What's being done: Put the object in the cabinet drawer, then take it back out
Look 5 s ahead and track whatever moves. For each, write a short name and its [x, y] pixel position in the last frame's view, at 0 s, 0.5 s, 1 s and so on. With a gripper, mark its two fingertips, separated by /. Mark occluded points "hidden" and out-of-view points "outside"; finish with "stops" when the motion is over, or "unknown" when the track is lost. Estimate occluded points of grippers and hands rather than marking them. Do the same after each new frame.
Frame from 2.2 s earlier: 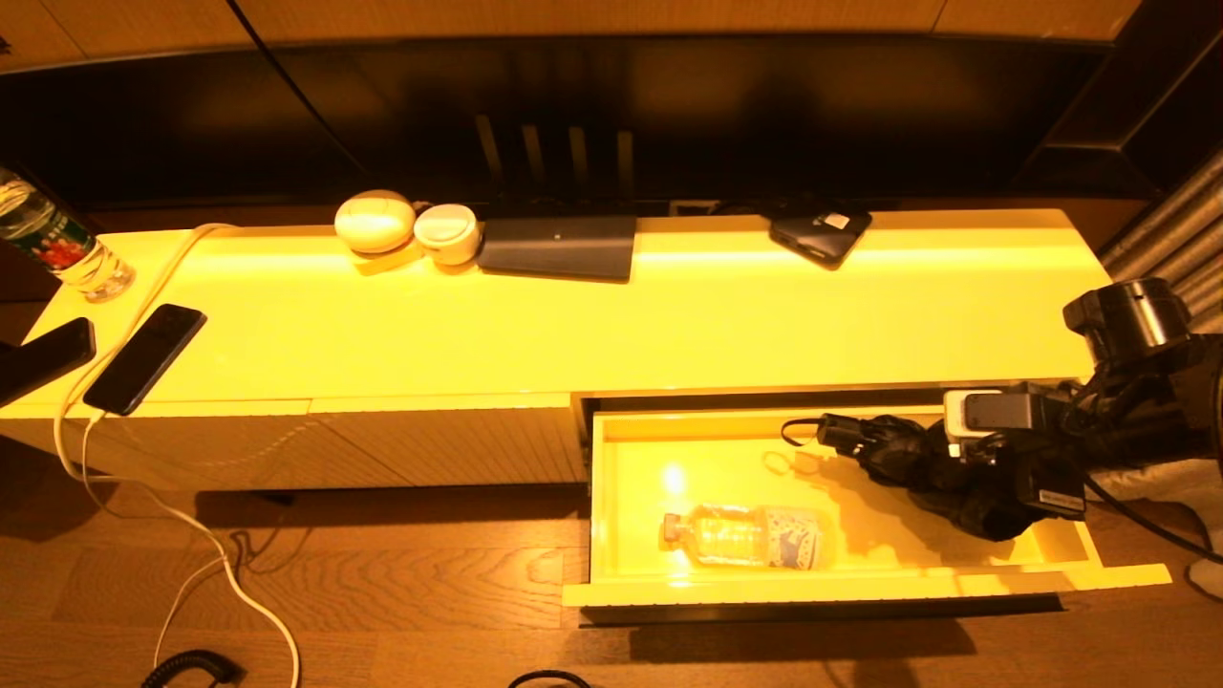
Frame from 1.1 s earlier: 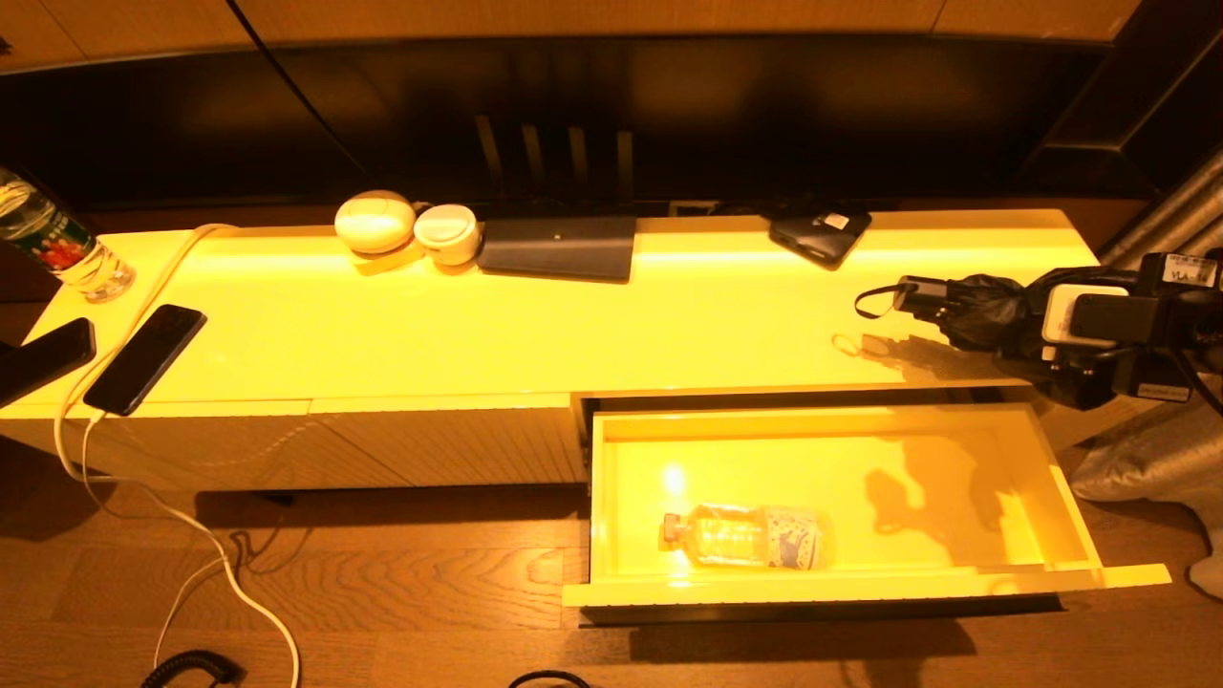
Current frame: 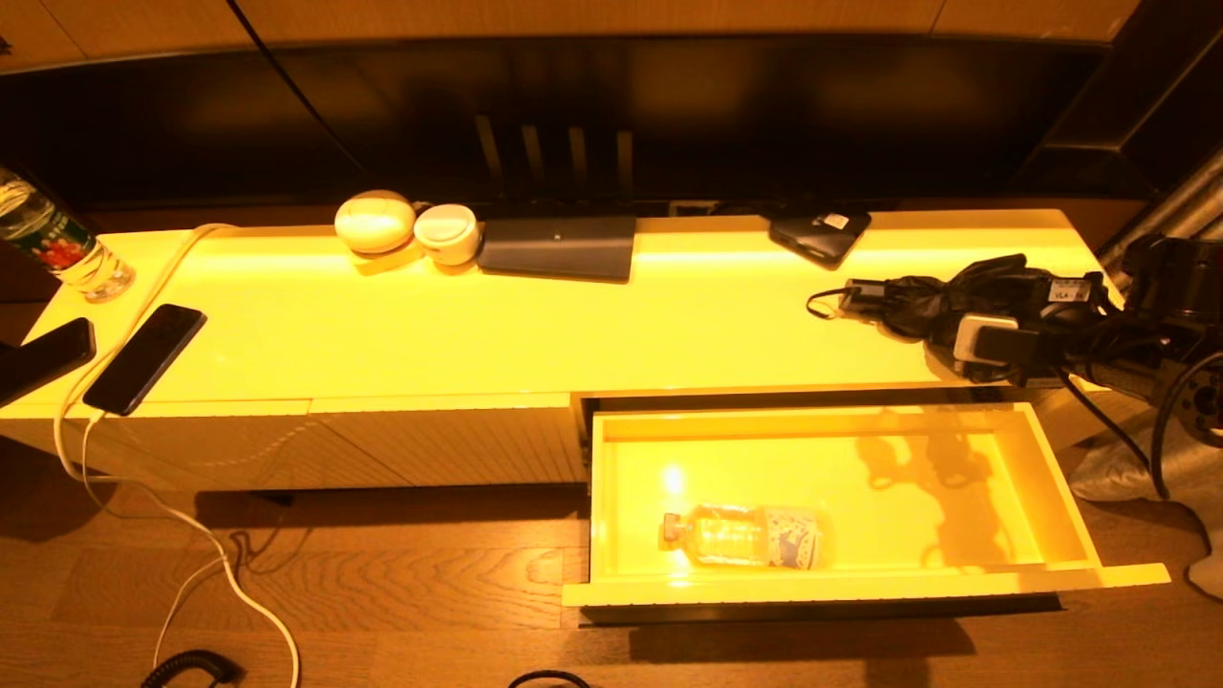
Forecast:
robot's right gripper: [977, 323]/[980, 310] [986, 344]/[1001, 284] [1023, 371]/[1043, 283] [1036, 503]/[1033, 392] [956, 527]/[947, 419] [884, 531]/[865, 435] [861, 542]/[838, 452] [847, 519]/[828, 433] [838, 536]/[818, 450] [826, 538]/[809, 455] [815, 535]/[800, 453]

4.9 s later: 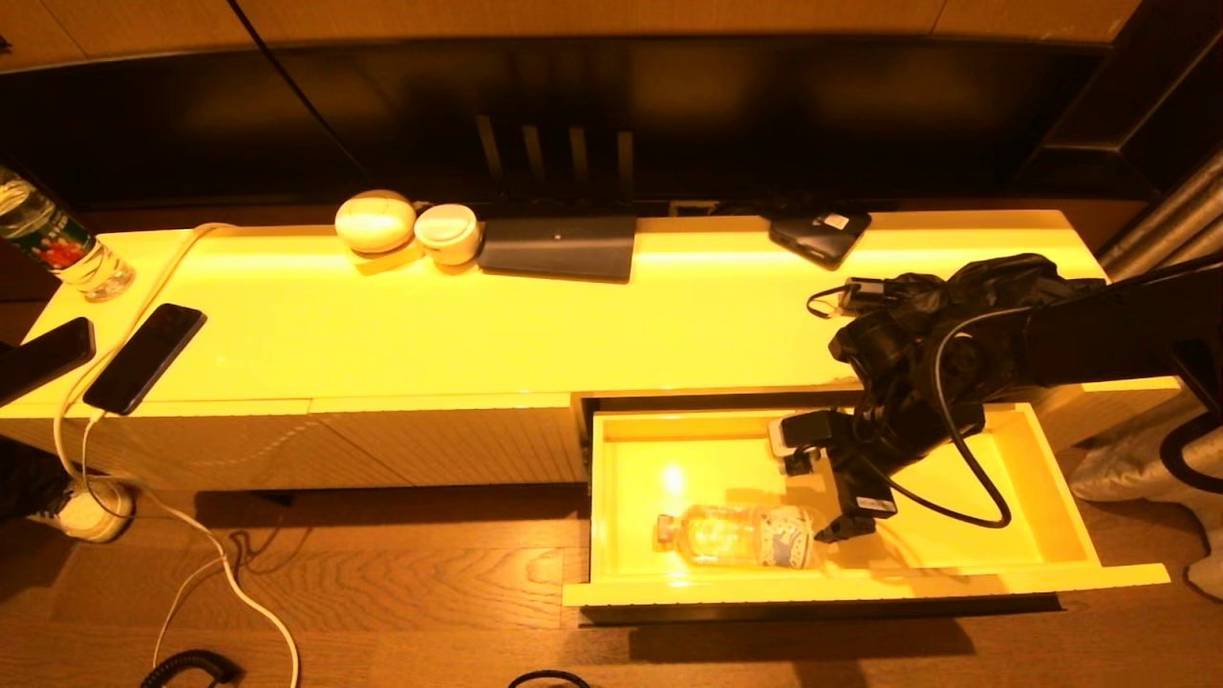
robot's right gripper: [816, 536]/[801, 454] [800, 520]/[790, 439] [784, 520]/[772, 438] [774, 531]/[760, 449] [767, 539]/[752, 457] [763, 550]/[747, 468] [763, 556]/[747, 475] [761, 561]/[746, 480] stops

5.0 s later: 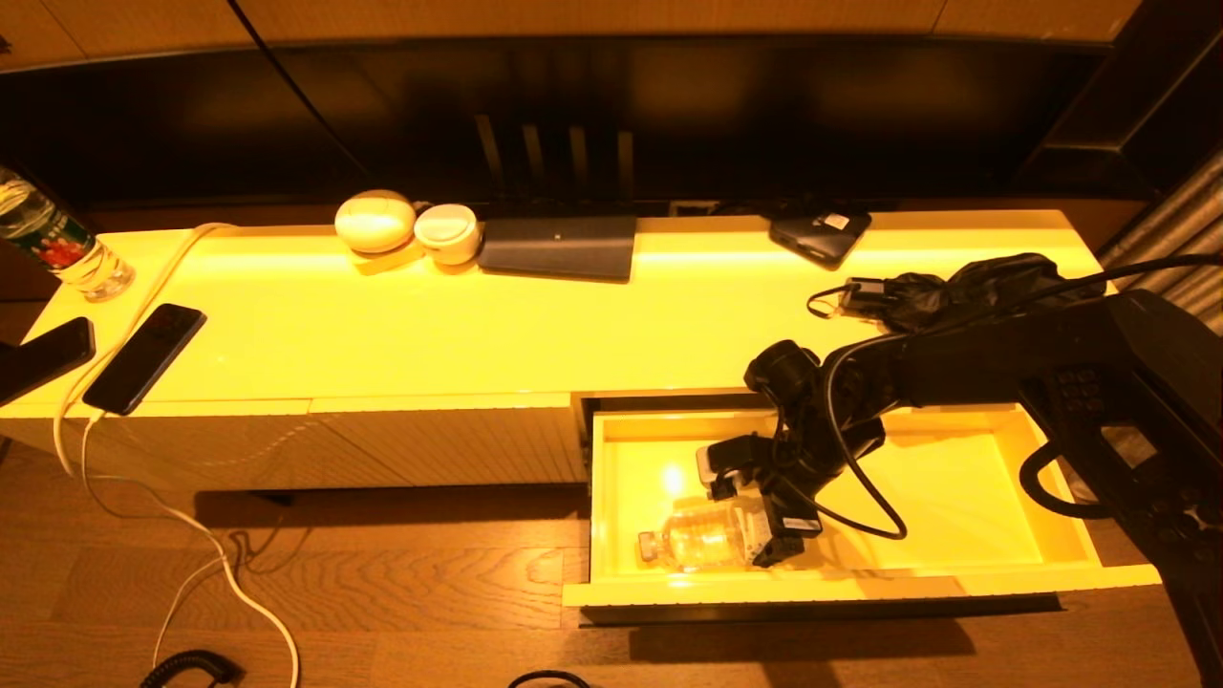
clear plastic bottle with white cap: [719, 537] [719, 537] [714, 534] [711, 531] [711, 531] [711, 531] [741, 508] [773, 479] [782, 376] [784, 268] [775, 221]
robot's right gripper: [754, 563]/[739, 483] [754, 565]/[739, 485] [750, 550]/[738, 486] [748, 541]/[740, 499] [746, 539]/[738, 499] [745, 541]/[737, 501] [775, 525]/[766, 483] [824, 499]/[815, 451] [809, 417]/[828, 373] [794, 306]/[836, 283] [760, 259]/[809, 248]

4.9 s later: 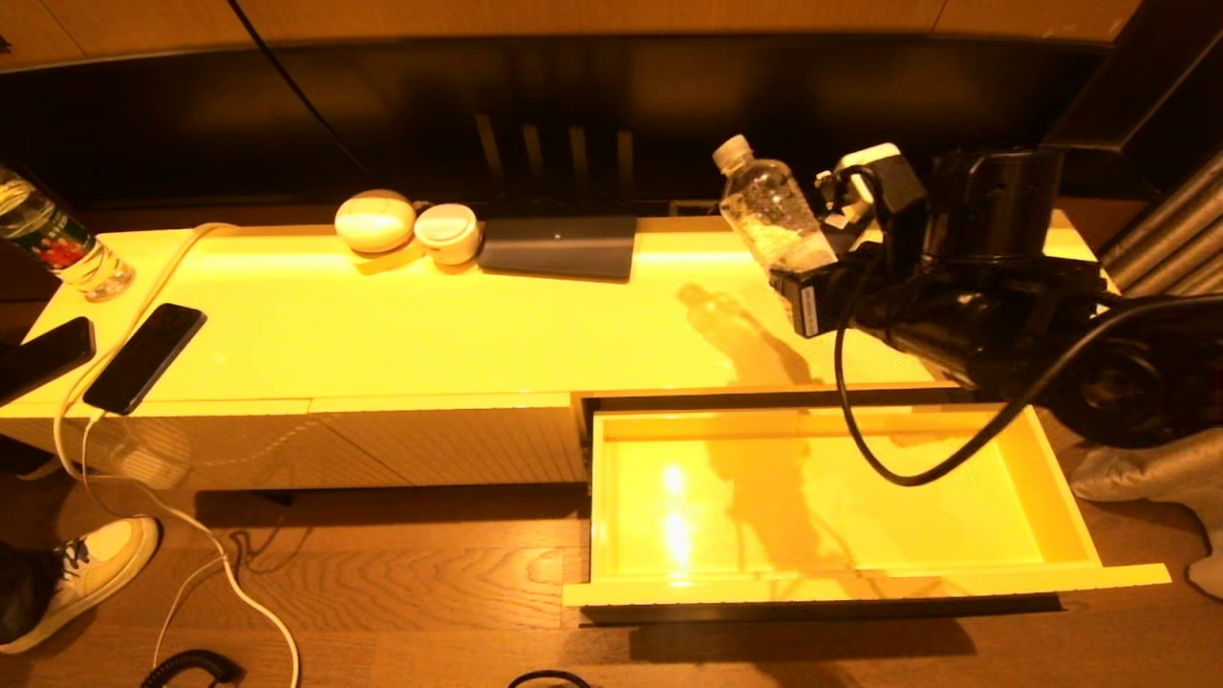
clear plastic bottle with white cap: [778, 227] [769, 204] [784, 199] [786, 206] [778, 221] [771, 234] [767, 237] [770, 236] [777, 244] [779, 257] [774, 266]
robot's right gripper: [774, 273]/[822, 259] [750, 239]/[798, 242] [749, 246]/[791, 261] [754, 230]/[794, 250] [745, 253]/[785, 271] [732, 273]/[771, 289] [727, 281]/[766, 296] [733, 273]/[772, 289] [733, 269]/[779, 289] [728, 260]/[796, 289] [729, 236]/[806, 272]

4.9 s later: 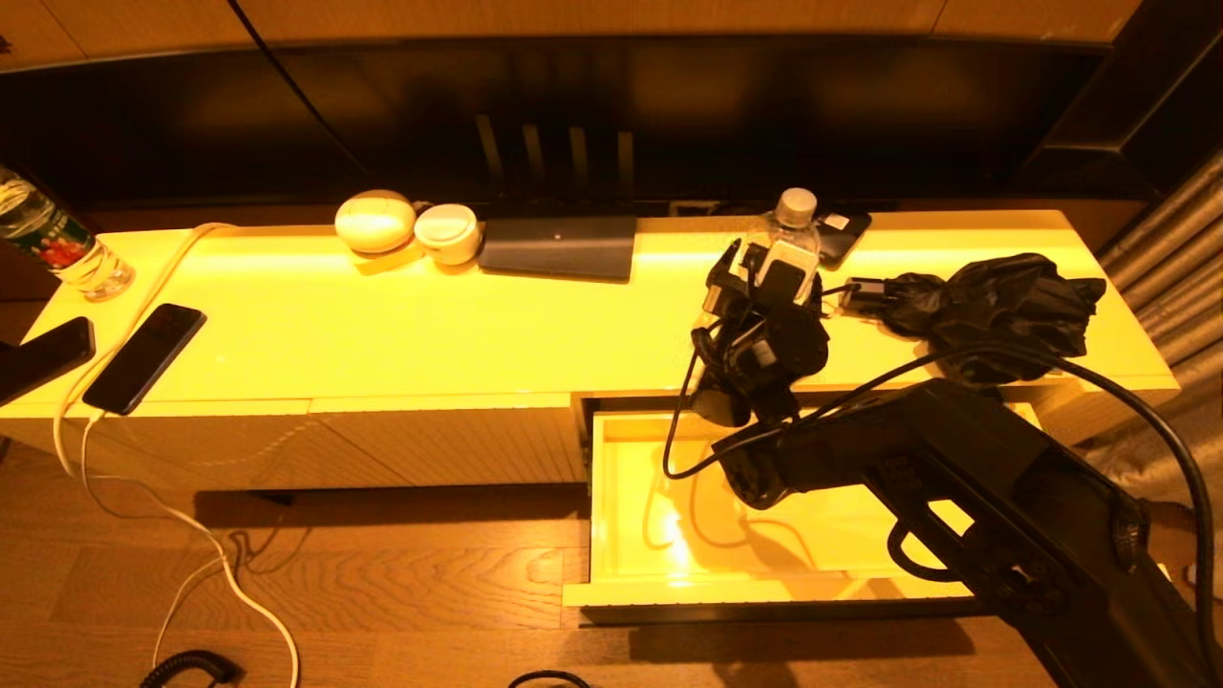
cabinet drawer with black handle: [837, 508] [837, 508] [837, 508] [837, 508] [837, 508] [837, 508] [837, 508] [837, 508] [837, 508] [837, 506] [829, 477]
robot's right gripper: [728, 242]/[804, 276] [754, 170]/[839, 218] [809, 55]/[915, 113] outside/[1041, 9] [1000, 228]/[1004, 226] [979, 488]/[980, 486] [947, 663]/[947, 660] outside outside [905, 630]/[905, 627] [876, 569]/[876, 567]

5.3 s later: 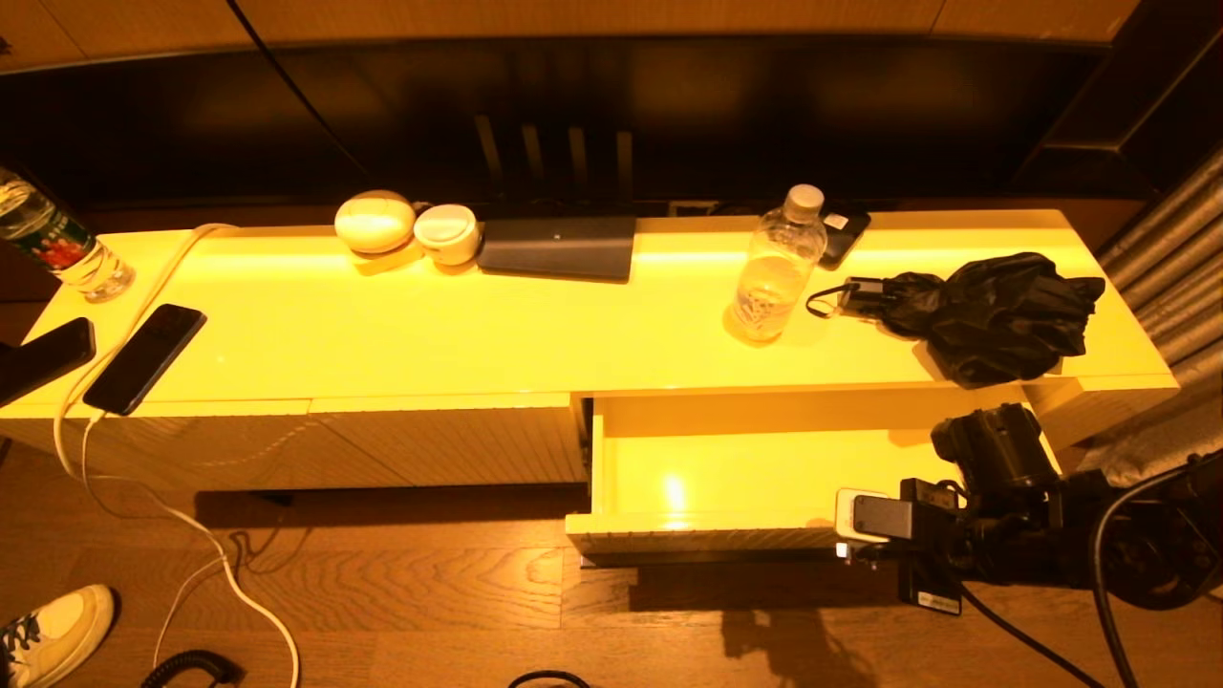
cabinet drawer with black handle: [826, 461] [817, 435] [809, 409] [803, 388] stops
robot's right gripper: [862, 542]/[862, 540] [841, 490]/[841, 488] [825, 437]/[825, 435] [818, 411]/[818, 409] [856, 396]/[857, 394] [1032, 395]/[1034, 393] outside outside outside outside outside

